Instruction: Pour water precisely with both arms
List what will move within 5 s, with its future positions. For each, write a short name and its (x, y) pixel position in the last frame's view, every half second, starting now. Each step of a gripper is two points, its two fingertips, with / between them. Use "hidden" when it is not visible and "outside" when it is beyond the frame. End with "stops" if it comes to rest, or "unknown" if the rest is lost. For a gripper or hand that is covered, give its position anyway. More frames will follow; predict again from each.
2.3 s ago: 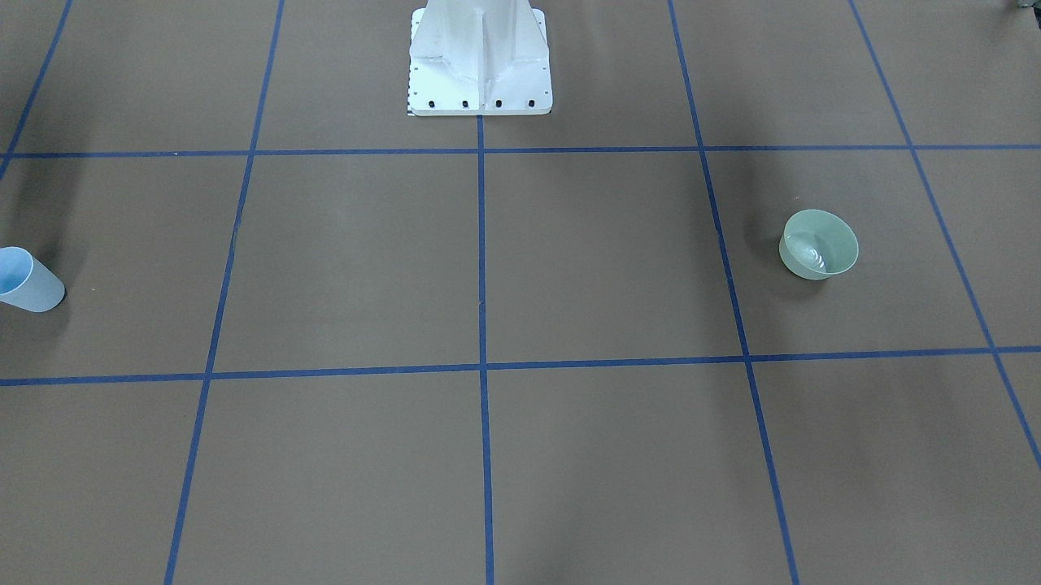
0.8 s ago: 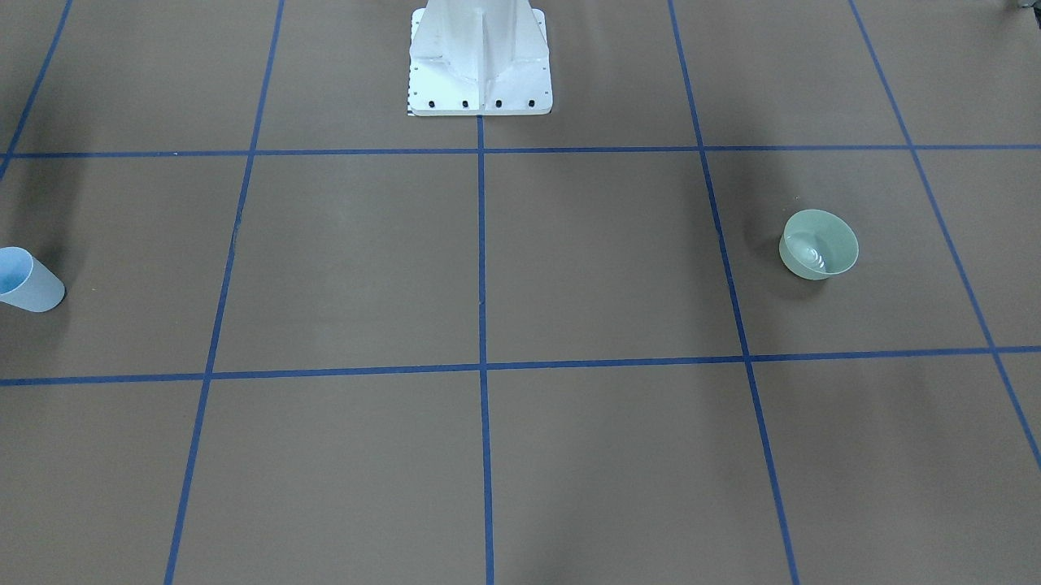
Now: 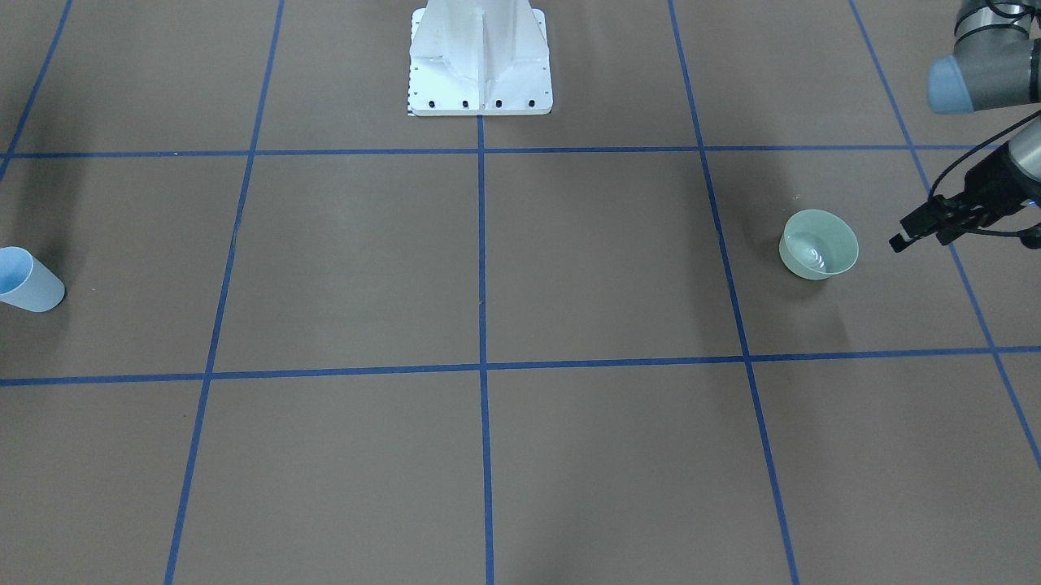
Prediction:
pale green bowl: (818, 245) (818, 245) (820, 244) (822, 243) (824, 242) (741, 255) (634, 273) (542, 306) (487, 327) stops
robot's left gripper: (941, 241)/(897, 247) (879, 235)/(834, 239) (866, 234)/(825, 239) (845, 240)/(836, 242) (843, 233)/(842, 233) (817, 257)/(816, 258) (657, 255)/(656, 256) (537, 297)/(536, 298) (516, 309)/(514, 310) (533, 300)/(500, 316) (604, 282)/(557, 304)

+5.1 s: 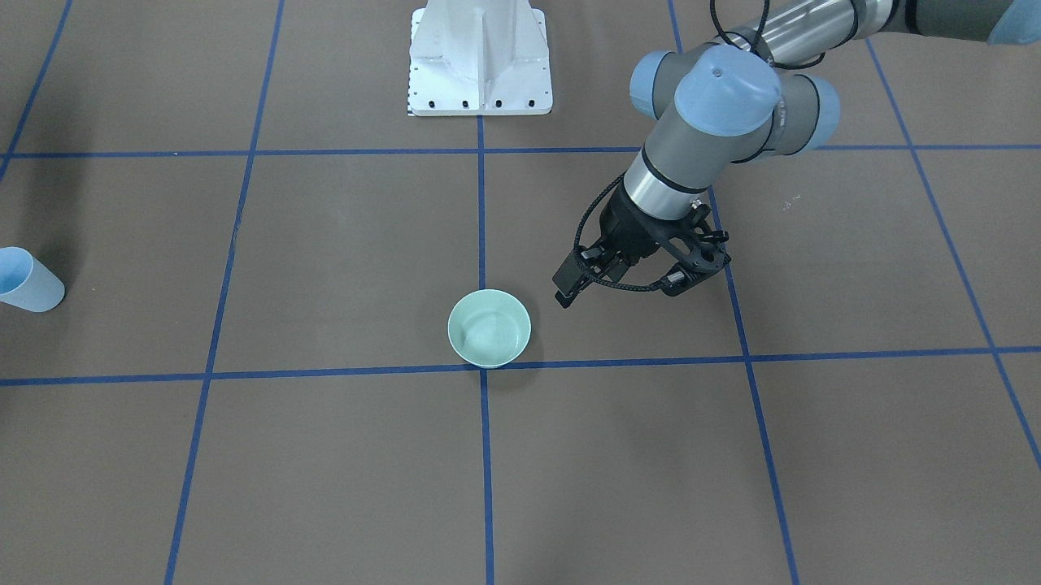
robot's left gripper: (609, 280)/(562, 301) (630, 266)/(585, 287) (635, 264)/(591, 284) (648, 263)/(602, 282) (686, 242)/(636, 256) stops
robot's right gripper: outside outside (19, 215)/outside (41, 226)/outside (52, 242)/outside (53, 263)/outside (57, 280)/outside (62, 285)/(2, 276) (65, 291)/(5, 281) (64, 292)/(5, 282) (57, 295)/(12, 288)

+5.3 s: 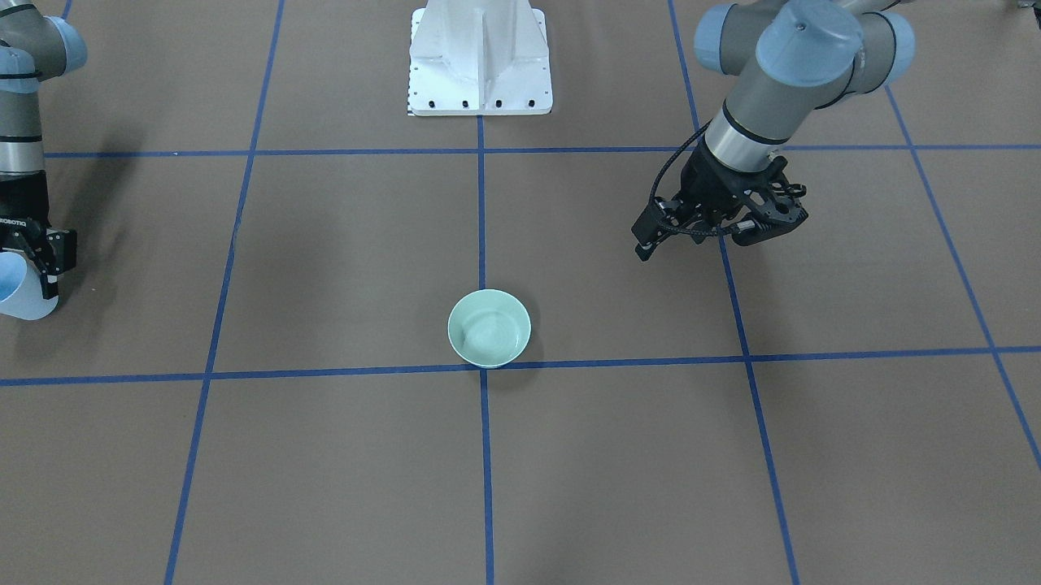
light blue cup: (19, 286) (17, 296) (84, 313) (181, 309) (285, 299) (372, 291) (400, 291) (427, 291) (436, 291) (433, 292) (427, 295)
robot's left gripper: (693, 241)/(643, 255) (712, 240)/(662, 253) (775, 243)/(721, 253) (792, 246)/(738, 256) (812, 252)/(757, 263) (840, 254)/(784, 261) (881, 254)/(822, 258) (896, 256)/(836, 260) stops
robot's right gripper: (49, 298)/(2, 292) (46, 305)/(0, 303) (113, 319)/(58, 334) (253, 299)/(202, 328) (350, 288)/(307, 320) (387, 279)/(353, 312) (420, 267)/(394, 299) (434, 275)/(412, 308) (430, 277)/(416, 306) (424, 279)/(416, 306) (418, 284)/(414, 310)

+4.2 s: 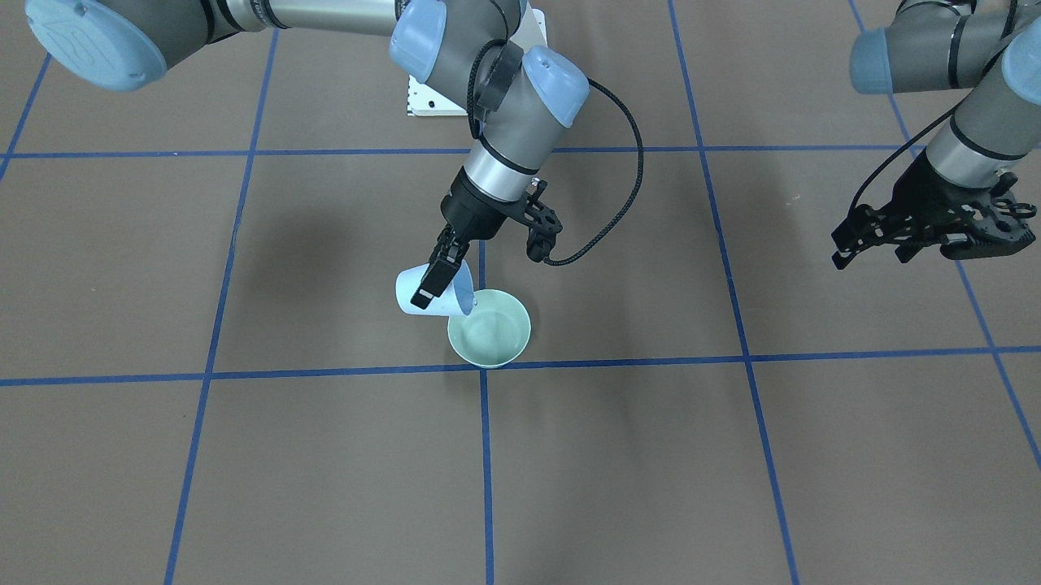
light blue cup: (436, 291) (430, 294) (429, 296) (436, 297) (444, 297) (423, 283) (330, 286) (203, 302) (76, 318) (50, 318) (48, 315)
robot's right gripper: (429, 278)/(419, 305) (421, 282)/(416, 308) (416, 285)/(414, 310) (418, 286)/(418, 311) (441, 291)/(435, 313) (426, 281)/(391, 299) (365, 285)/(311, 299) (216, 309)/(156, 320) (106, 323)/(53, 331) (80, 323)/(28, 329) (84, 321)/(33, 328)

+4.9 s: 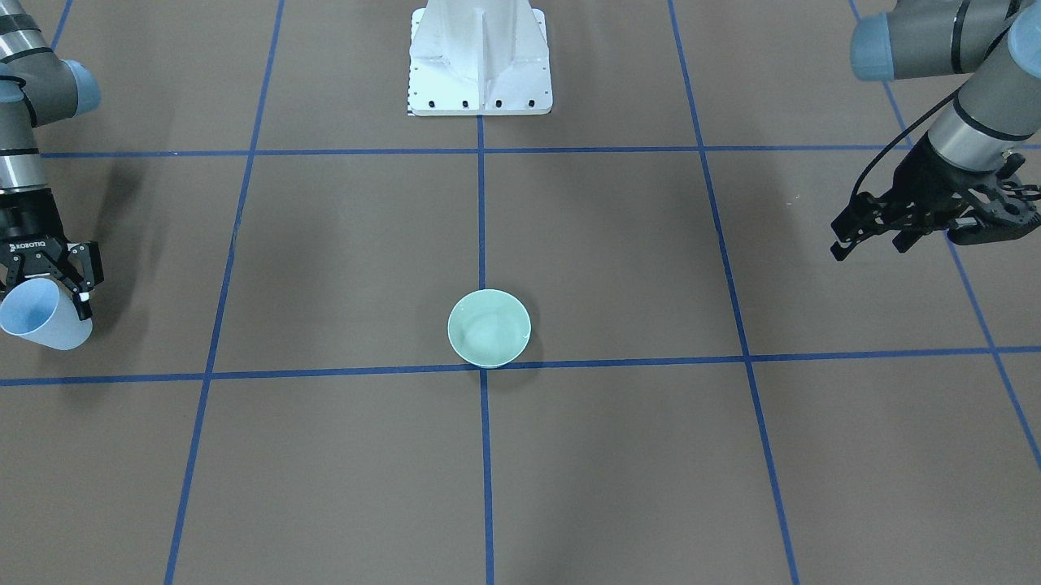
light blue cup: (45, 315) (62, 316) (78, 317) (86, 318) stops
robot's left gripper: (895, 249)/(837, 255) (895, 249)/(837, 256) (896, 250)/(838, 256) (896, 250)/(838, 256) (896, 250)/(838, 256) (896, 249)/(838, 256) (896, 248)/(838, 255) (896, 248)/(838, 255) (894, 248)/(836, 254) (883, 250)/(826, 255) (773, 258)/(718, 266)
robot's right gripper: (84, 321)/(33, 328) (96, 320)/(44, 329) (116, 321)/(66, 330) (124, 321)/(74, 331) (121, 321)/(70, 331) (119, 323)/(69, 332) (123, 315)/(55, 328) (122, 307)/(53, 321) (92, 285)/(20, 302) (14, 301)/outside outside

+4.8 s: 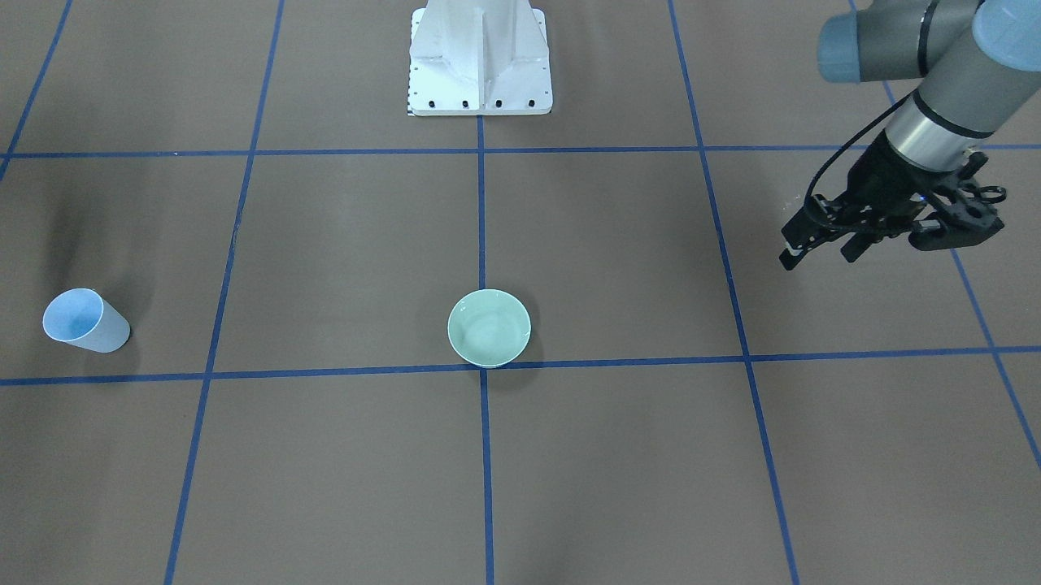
pale green bowl: (488, 328) (488, 328) (488, 328) (488, 328) (488, 328) (497, 326) (509, 323) (520, 319) (597, 297) (704, 267) (799, 236)
robot's left gripper: (845, 258)/(788, 264) (658, 251)/(603, 263) (565, 266)/(511, 281) (553, 291)/(502, 307) (551, 304)/(504, 319) (541, 315)/(514, 324) (528, 318)/(521, 320) (531, 316)/(530, 317) (662, 295)/(661, 295) (790, 272)/(789, 272) (830, 235)/(829, 235)

